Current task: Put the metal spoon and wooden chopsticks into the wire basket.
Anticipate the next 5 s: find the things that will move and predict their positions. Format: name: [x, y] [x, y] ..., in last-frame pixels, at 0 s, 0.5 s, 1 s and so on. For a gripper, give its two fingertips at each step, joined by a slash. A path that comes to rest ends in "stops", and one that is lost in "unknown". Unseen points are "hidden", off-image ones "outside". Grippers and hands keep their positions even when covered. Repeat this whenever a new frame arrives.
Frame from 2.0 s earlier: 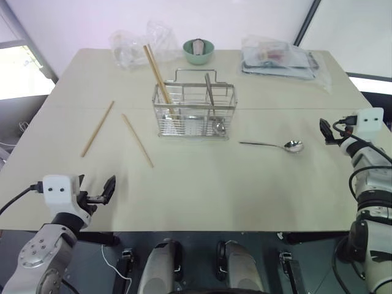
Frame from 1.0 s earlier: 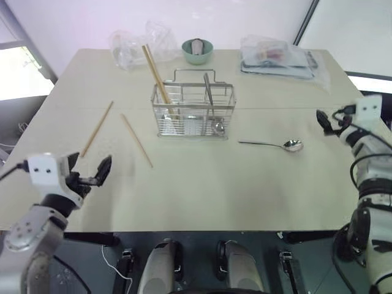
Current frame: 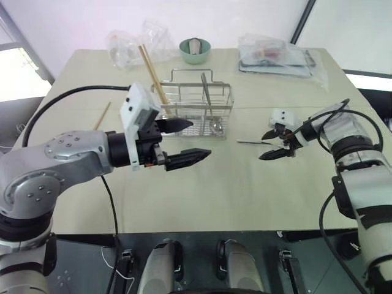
metal spoon: [273, 145] [270, 146] [274, 127] [255, 79] [215, 66] [217, 92] [218, 103] stops
wooden chopstick: [97, 129] [97, 129] [97, 129] hidden hidden [97, 129] [97, 129] [97, 129] [98, 129] [93, 115] [80, 63]
left gripper: [194, 124]/[211, 151] [191, 120]/[211, 148] [180, 110]/[201, 136] [164, 91]/[187, 115] [156, 86]/[181, 107] [135, 80]/[162, 97] [94, 89]/[121, 95] [88, 120]/[108, 120] [88, 128]/[105, 129] [91, 118]/[95, 118] [78, 70]/[83, 71]
right gripper: [258, 158]/[262, 139] [258, 148]/[260, 143] [264, 125]/[266, 122] [247, 74]/[251, 71] [210, 51]/[216, 47] [217, 52]/[230, 46] [232, 64]/[243, 55] [236, 107]/[239, 90] [249, 110]/[254, 95] [251, 108]/[256, 94] [252, 106]/[258, 93]

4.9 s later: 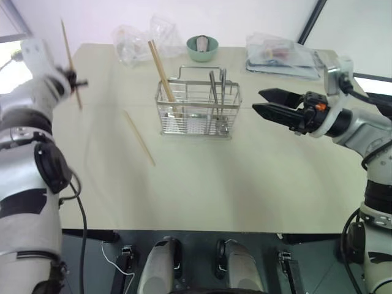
wooden chopstick: [72, 65] [113, 55] [155, 46] [179, 58] [184, 79] [185, 86] stops
wooden chopstick: [138, 140] [138, 140] [138, 140] [138, 140] [138, 140] [138, 140] [138, 140] [138, 140] [125, 64] [127, 2] [160, 34]
left gripper: [69, 73]/[75, 74] [111, 57]/[116, 58] [153, 41]/[157, 41] [171, 49]/[181, 50] [152, 47]/[178, 47] [118, 58]/[148, 53] [126, 127]/[141, 121] [130, 129]/[135, 127] outside outside [173, 20]/[178, 20]
right gripper: [252, 106]/[258, 92] [254, 106]/[261, 94] [255, 106]/[263, 95] [256, 106]/[265, 95] [257, 106]/[265, 94] [254, 108]/[262, 96] [247, 111]/[255, 99] [249, 113]/[257, 99] [250, 113]/[259, 99] [252, 113]/[260, 99] [257, 111]/[266, 98]

